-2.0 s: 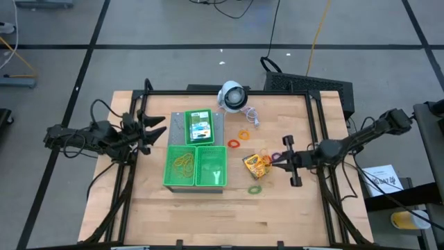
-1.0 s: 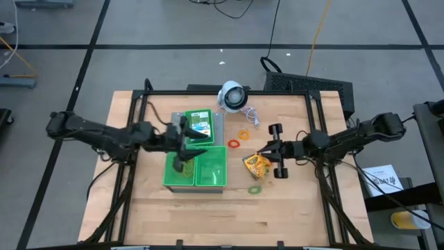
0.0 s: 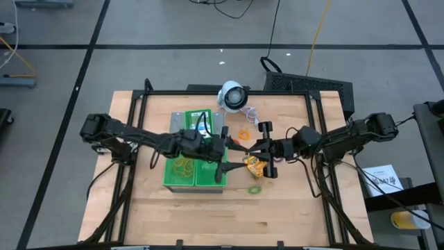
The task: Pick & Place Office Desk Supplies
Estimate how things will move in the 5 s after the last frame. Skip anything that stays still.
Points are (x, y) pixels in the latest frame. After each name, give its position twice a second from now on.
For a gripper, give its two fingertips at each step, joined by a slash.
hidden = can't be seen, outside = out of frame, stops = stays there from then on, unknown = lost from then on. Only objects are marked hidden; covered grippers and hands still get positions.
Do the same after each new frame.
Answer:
yellow rubber band: (248, 157) (247, 157) (246, 157) (245, 157) (226, 156) (208, 154) (197, 155) (192, 157) (186, 160) stops
robot's left gripper: (248, 151)/(247, 165) (248, 157)/(245, 171) (249, 152)/(246, 166) (247, 157)/(246, 162) (241, 155)/(241, 155) (211, 148)/(211, 149) (183, 149)/(183, 149) (180, 156)/(180, 157) (179, 157)/(183, 164) (171, 142)/(176, 153) (173, 136)/(180, 147)
robot's right gripper: (246, 152)/(246, 152) (244, 150)/(244, 150) (241, 150)/(241, 150) (240, 151)/(240, 151) (242, 151)/(241, 144) (257, 152)/(255, 141) (263, 154)/(262, 144) stops

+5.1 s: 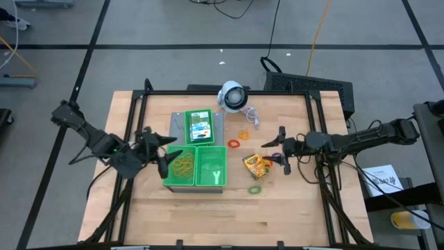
robot's left gripper: (177, 138)/(183, 150) (185, 134)/(189, 143) (181, 129)/(184, 137) stops
robot's right gripper: (262, 156)/(261, 147) (263, 164)/(264, 156) (263, 165)/(264, 159) stops

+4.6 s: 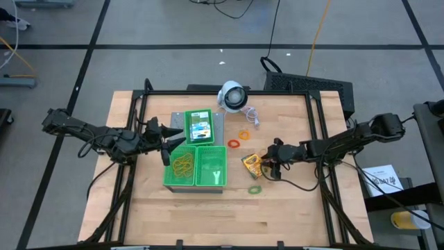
yellow rubber band: (263, 154) (263, 154) (262, 155) (262, 155) (262, 155) (262, 156) (262, 157) (261, 161) (260, 163) stops
yellow rubber band: (261, 165) (261, 165) (261, 165) (261, 165) (261, 165) (261, 167) (261, 169) (259, 174) (258, 178) stops
robot's right gripper: (260, 163)/(261, 158) (261, 162)/(261, 160) (261, 161)/(261, 161) (260, 161)/(260, 160) (259, 162)/(260, 156) (258, 163)/(259, 158) (258, 161)/(259, 157) (261, 176)/(260, 173) (259, 174)/(258, 170) (261, 173)/(260, 168) (261, 168)/(260, 167)

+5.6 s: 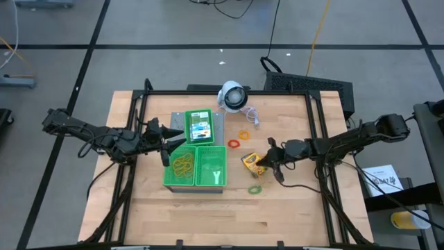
yellow rubber band: (259, 167) (260, 165) (262, 163) (262, 163) (259, 166) (258, 166) (257, 164) (253, 163) (238, 160) (197, 160) (181, 158)
robot's left gripper: (184, 132)/(186, 139) (186, 131)/(188, 137) (216, 141)/(217, 155) (250, 146)/(251, 165) (258, 151)/(259, 167) (259, 148)/(260, 162) (260, 153)/(260, 155) (258, 155)/(258, 155) (241, 156)/(241, 156) (195, 154)/(195, 154) (179, 157)/(179, 158)
robot's right gripper: (256, 164)/(256, 164) (256, 157)/(256, 157) (261, 158)/(261, 158) (260, 159)/(260, 159) (259, 160)/(259, 160) (258, 161)/(258, 161) (256, 159)/(256, 159) (256, 160)/(256, 158) (266, 158)/(262, 147) (270, 155)/(268, 145) (270, 155)/(268, 146)

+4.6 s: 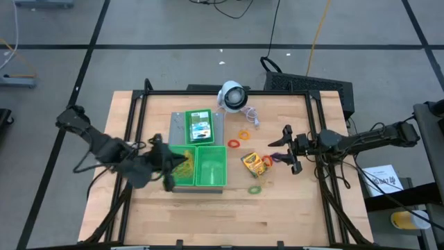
robot's left gripper: (189, 157)/(189, 157) (178, 158)/(178, 159) (179, 154)/(183, 161) (179, 159)/(184, 170) (176, 167)/(183, 174) (185, 157)/(183, 171) (182, 148)/(178, 161) (183, 136)/(181, 148) (183, 136)/(182, 148) (186, 136)/(185, 148) (187, 136)/(186, 147)
robot's right gripper: (270, 155)/(268, 146) (270, 155)/(268, 146) (270, 155)/(268, 146) (270, 155)/(268, 146) (270, 155)/(268, 146) (270, 155)/(268, 147) (267, 159)/(265, 152) (265, 164)/(265, 158) (268, 165)/(270, 159) (267, 173)/(267, 168) (269, 178)/(269, 173)

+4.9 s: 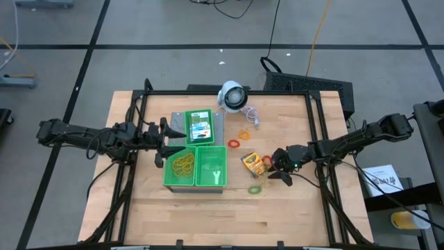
yellow rubber band: (261, 181) (261, 181) (261, 181) (260, 180) (259, 179) (259, 178) (259, 176) (259, 174) (257, 171) (256, 166) (255, 165)
robot's right gripper: (268, 177)/(268, 172) (269, 173)/(270, 169) (269, 171)/(270, 168) (268, 173)/(269, 170) (265, 174)/(266, 170) (262, 174)/(263, 169) (260, 172)/(261, 167) (262, 169)/(262, 168) (256, 166)/(256, 166) (257, 159)/(257, 159) (253, 160)/(253, 160)

